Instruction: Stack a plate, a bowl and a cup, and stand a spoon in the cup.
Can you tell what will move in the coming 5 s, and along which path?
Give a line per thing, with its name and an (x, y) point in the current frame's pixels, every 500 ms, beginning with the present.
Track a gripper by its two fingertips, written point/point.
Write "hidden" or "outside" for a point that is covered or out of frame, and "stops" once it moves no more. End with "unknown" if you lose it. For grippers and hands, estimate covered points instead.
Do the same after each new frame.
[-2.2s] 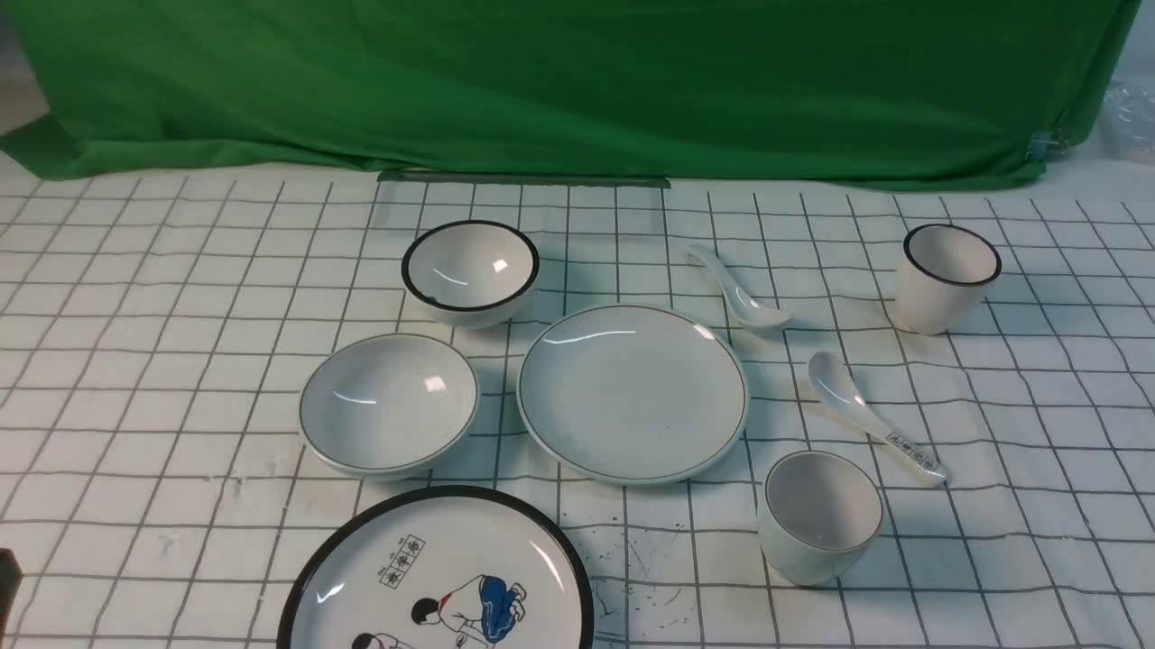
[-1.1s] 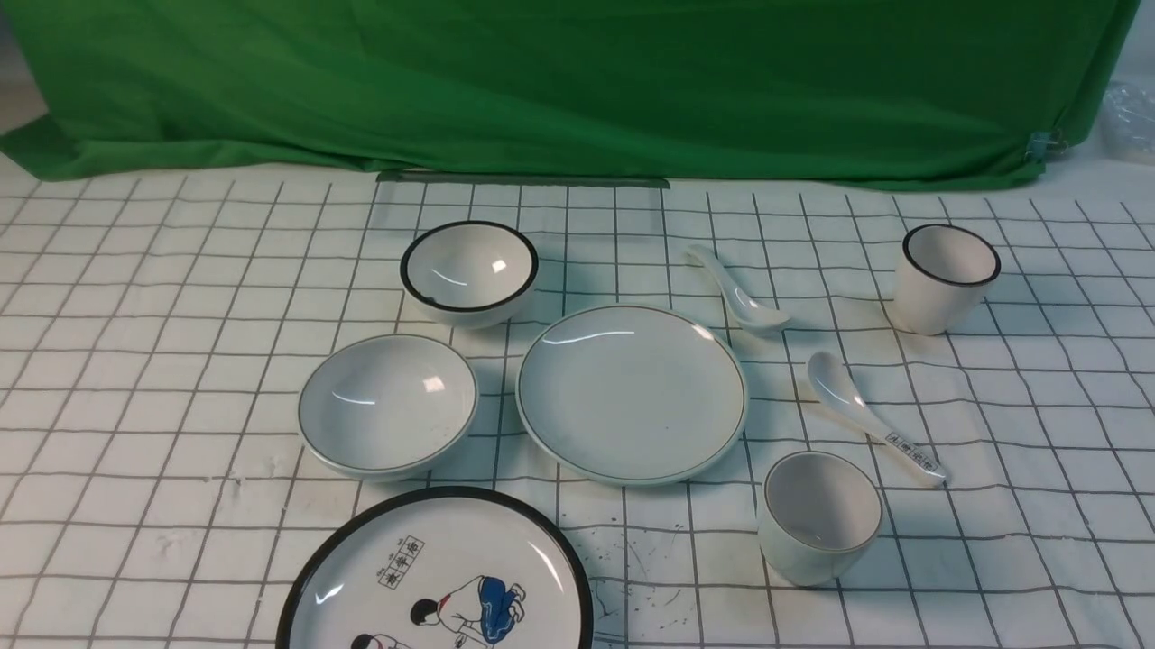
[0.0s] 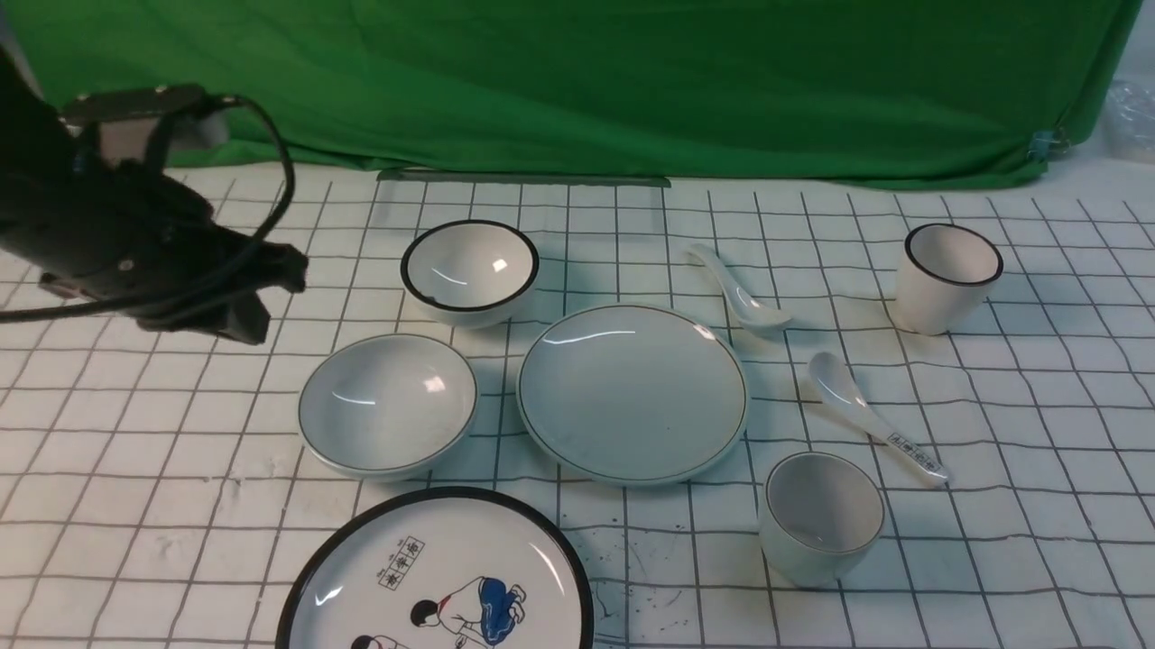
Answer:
pale bowl with thin rim: (388, 406) (388, 406) (401, 400) (564, 329) (623, 354) (628, 366) stops
pale cup with thin rim: (821, 517) (821, 517) (821, 517) (821, 517) (821, 517) (821, 517) (770, 355) (684, 328) (645, 343) stops
plain white spoon: (740, 290) (740, 290) (740, 290) (740, 290) (740, 290) (740, 290) (740, 290) (740, 290) (740, 290) (740, 290) (748, 266)
robot's left gripper: (255, 323)/(255, 323) (285, 379)/(355, 383) (332, 396)/(343, 395) (494, 274)/(500, 273) (568, 354)/(574, 353) (566, 361)/(588, 358) (505, 241)/(528, 242) (407, 270)/(408, 270) (396, 251)/(396, 251) (392, 269)/(392, 269) (379, 291)/(379, 291)
robot's right gripper: outside (1075, 594)/(1079, 592) (1094, 563)/(1101, 560) outside (1041, 446)/(1052, 444) (830, 504)/(894, 496) (817, 402)/(828, 400) (697, 304)/(707, 302) (658, 325)/(696, 316) (709, 182)/(750, 176) (690, 267)/(720, 262)

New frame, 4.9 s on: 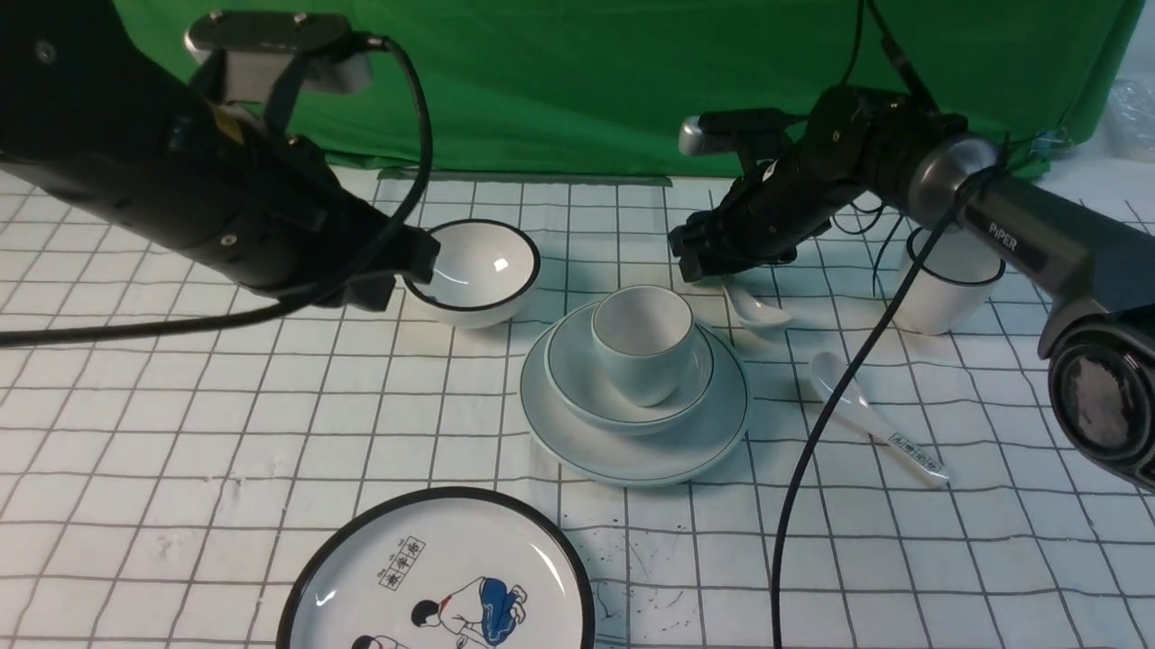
plain white spoon: (740, 290) (781, 169) (700, 204) (632, 238) (619, 274) (617, 294) stops
robot's left gripper: (380, 288)/(380, 288) (379, 287)/(379, 287) (381, 283)/(381, 283) (384, 271)/(384, 271) (378, 282)/(379, 282) (377, 281)/(377, 281) (240, 317)/(241, 317) (20, 366)/(21, 366) (2, 367)/(2, 367) outside (13, 565)/(14, 565)
robot's right gripper: (684, 268)/(726, 262) (732, 126)/(750, 123) (634, 107)/(658, 100) (596, 178)/(618, 169) (573, 220)/(614, 203) (812, 166)/(819, 162) outside outside stops

